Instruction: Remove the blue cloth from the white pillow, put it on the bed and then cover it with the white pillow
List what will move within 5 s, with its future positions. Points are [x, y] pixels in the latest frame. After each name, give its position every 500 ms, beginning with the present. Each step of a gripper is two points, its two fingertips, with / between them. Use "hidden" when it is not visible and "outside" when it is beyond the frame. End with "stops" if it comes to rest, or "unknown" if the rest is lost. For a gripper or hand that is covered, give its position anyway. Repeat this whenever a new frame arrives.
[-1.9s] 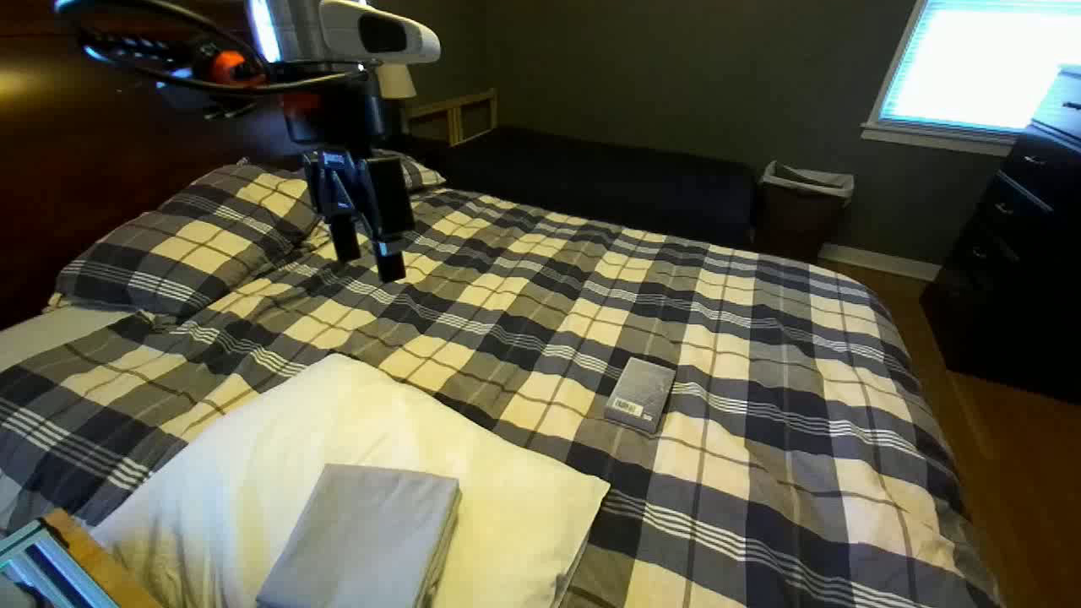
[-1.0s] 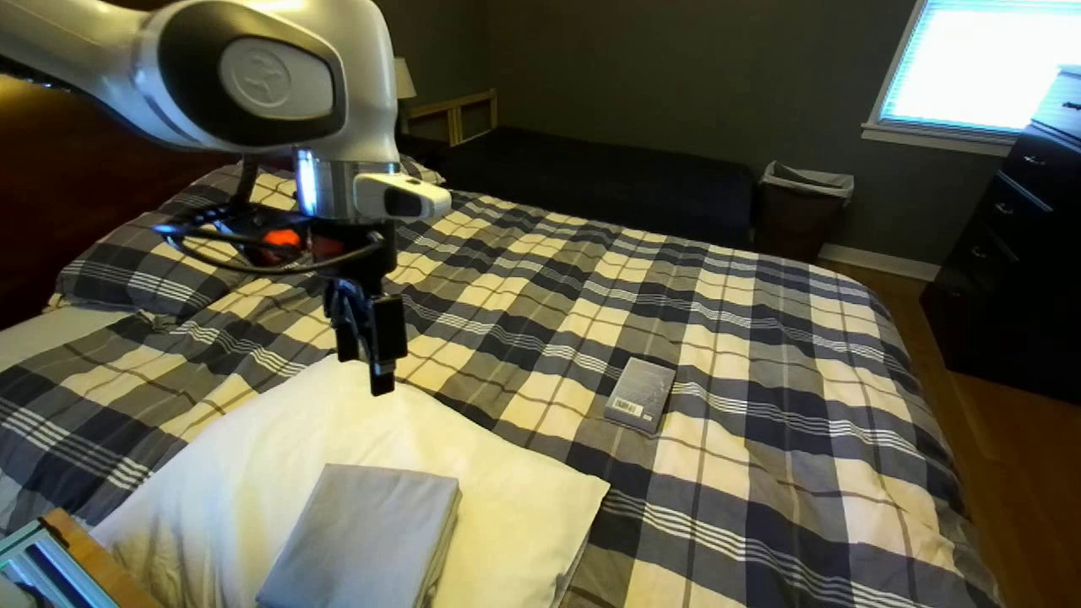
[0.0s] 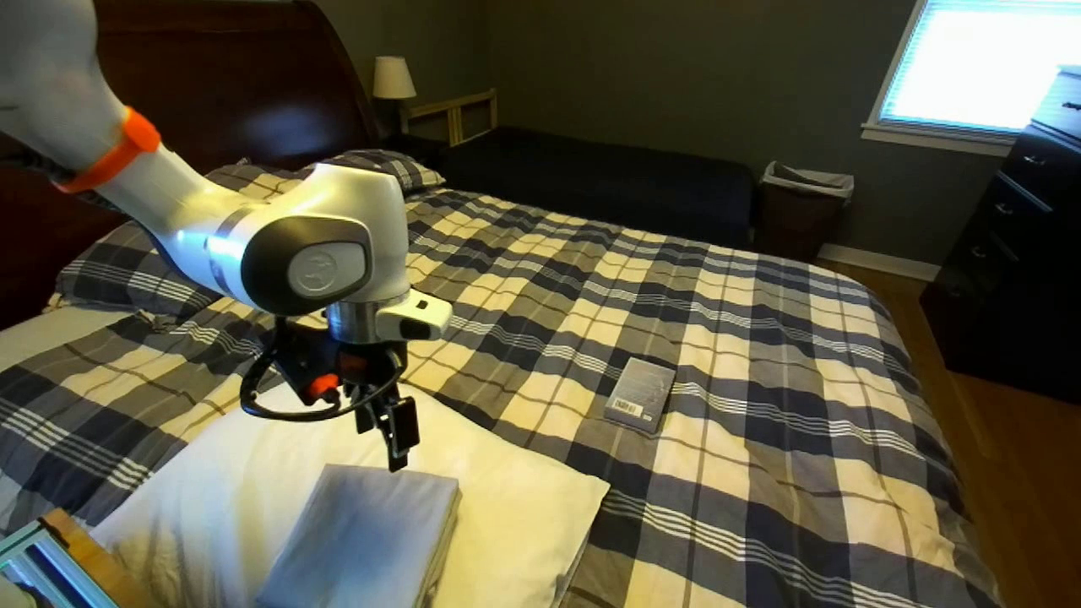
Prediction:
folded blue cloth: [365, 542] [365, 542] [365, 542] [365, 542] [365, 542] [365, 542] [371, 541] [377, 540] [388, 529] [396, 519] [407, 522]
gripper: [400, 465]/[368, 432] [390, 466]/[357, 433] [371, 482]/[339, 452] [376, 480]/[345, 455] [379, 494]/[349, 471] [383, 500]/[351, 483] [382, 502]/[362, 494] [388, 497]/[384, 494] [410, 476]/[406, 474] [414, 457]/[411, 456] [419, 460]/[416, 459]

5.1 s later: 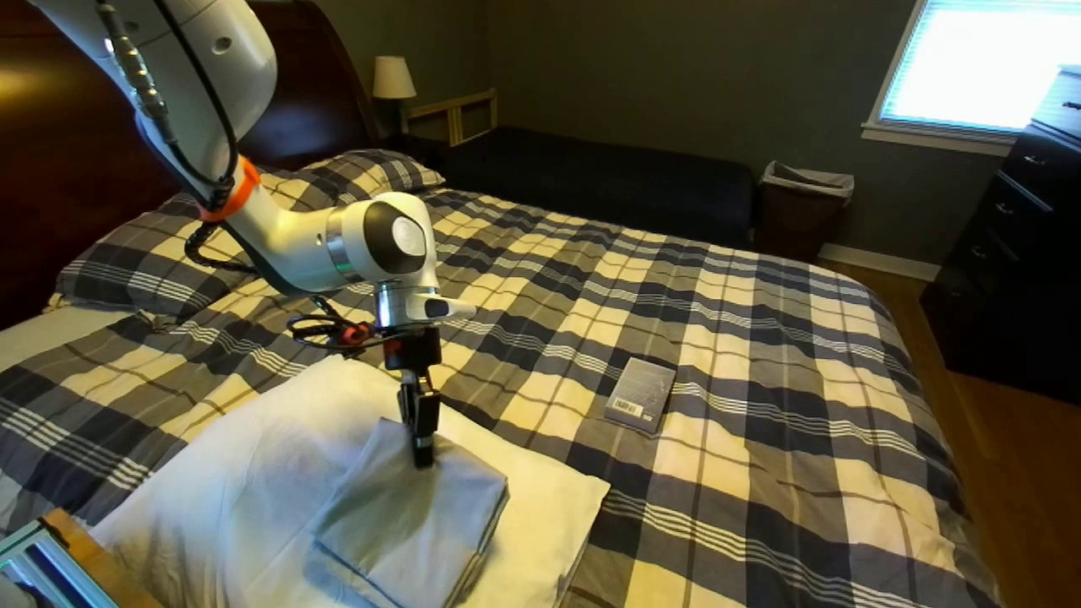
folded blue cloth: [410, 524] [447, 537] [482, 556] [495, 563] [536, 588] [598, 606] [644, 606] [661, 606] stops
gripper: [426, 463]/[424, 461] [464, 482]/[462, 481] [498, 508]/[497, 506] [500, 505]/[499, 503] [543, 544]/[543, 539] outside/[614, 602] outside outside outside outside [680, 596]/[666, 581]

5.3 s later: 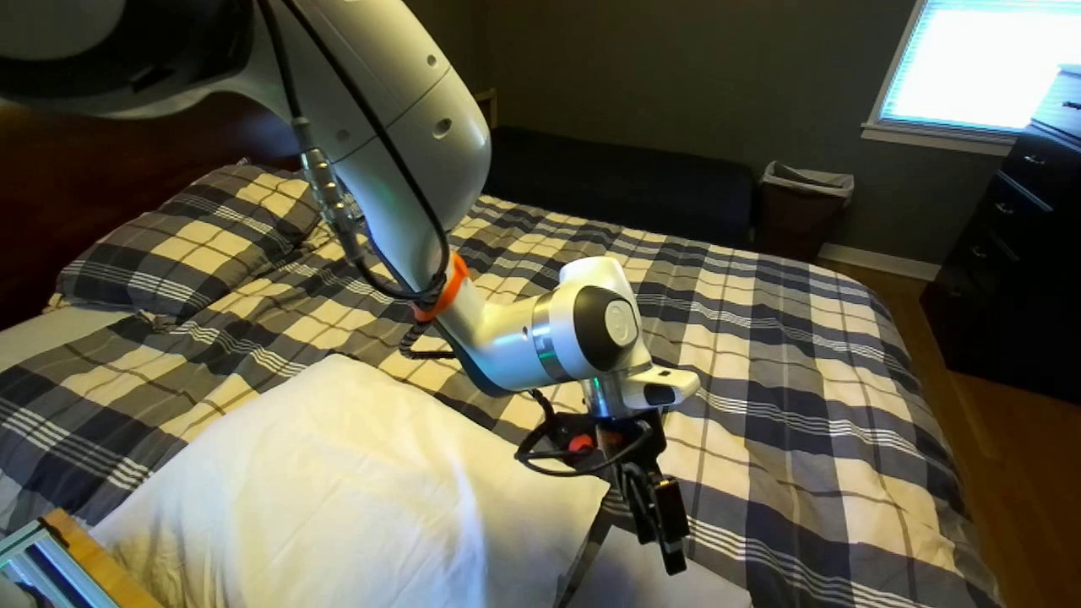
gripper: [679, 570]/[652, 544] [604, 525]/[572, 489] [547, 517]/[511, 475] [521, 529]/[482, 487] [539, 531]/[496, 496] [554, 545]/[508, 510] [561, 555]/[513, 520] [544, 552]/[508, 525] [527, 540]/[517, 532] [525, 523]/[522, 521] [528, 489]/[526, 488]

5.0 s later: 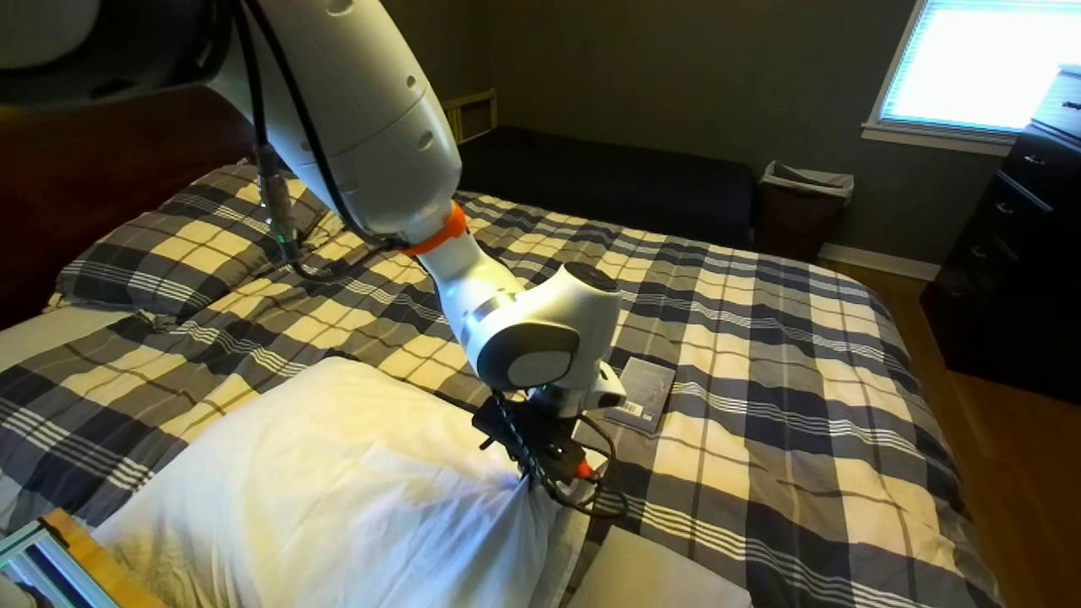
white pillow: [360, 525] [368, 520] [381, 513] [396, 507] [406, 503] [416, 501] [442, 505] [475, 512] [481, 524] [537, 551] [592, 578]
gripper: [528, 489]/[526, 488] [533, 460]/[530, 458] [533, 426]/[530, 425] [541, 394]/[539, 393] [534, 368]/[531, 368] [528, 358]/[525, 358] [562, 352]/[559, 352] [582, 363]/[579, 362] [594, 392]/[591, 391] [647, 432]/[643, 431] [734, 469]/[729, 467]

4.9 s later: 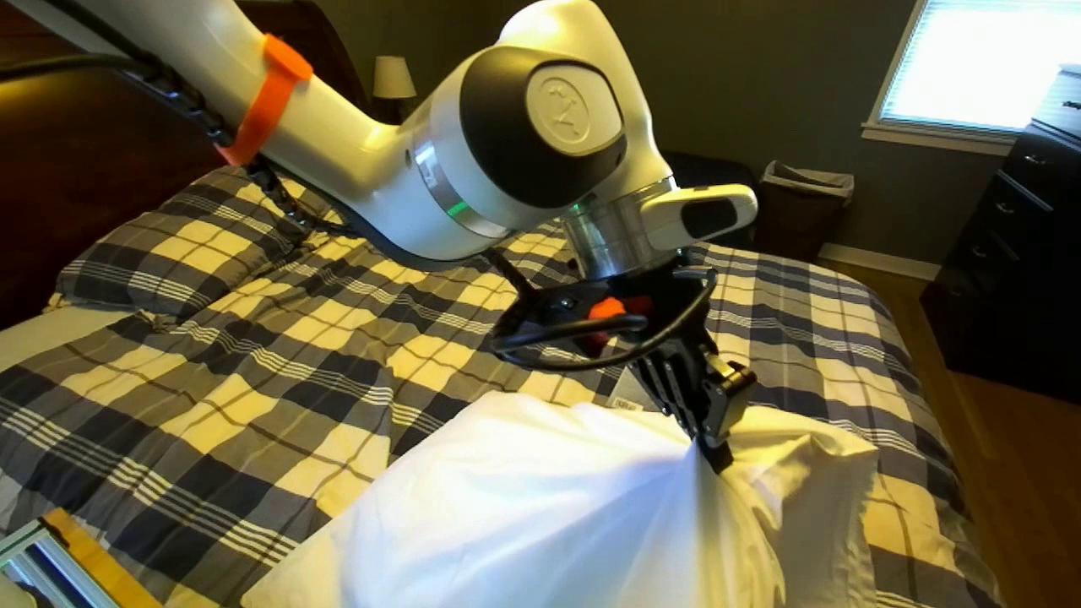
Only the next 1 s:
white pillow: [584, 574] [589, 597] [568, 605]
gripper: [722, 466]/[718, 464] [796, 475]/[788, 471] [858, 423]/[792, 403]

